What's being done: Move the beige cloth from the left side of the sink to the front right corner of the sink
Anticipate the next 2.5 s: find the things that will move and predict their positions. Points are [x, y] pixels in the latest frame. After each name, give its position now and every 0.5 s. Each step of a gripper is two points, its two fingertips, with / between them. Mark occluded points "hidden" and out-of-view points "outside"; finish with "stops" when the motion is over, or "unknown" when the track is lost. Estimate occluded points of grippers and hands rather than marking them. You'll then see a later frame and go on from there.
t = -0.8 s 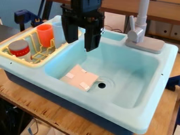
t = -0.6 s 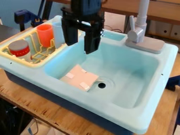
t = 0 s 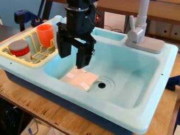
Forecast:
beige cloth: [80, 79] [80, 79] [80, 80] [88, 83] [108, 92] [113, 95]
black robot gripper: [65, 56]/[82, 67] [65, 69]/[81, 80] [67, 76]/[82, 87] [76, 81]/[91, 91] [102, 90]/[120, 99] [104, 97]/[126, 106]

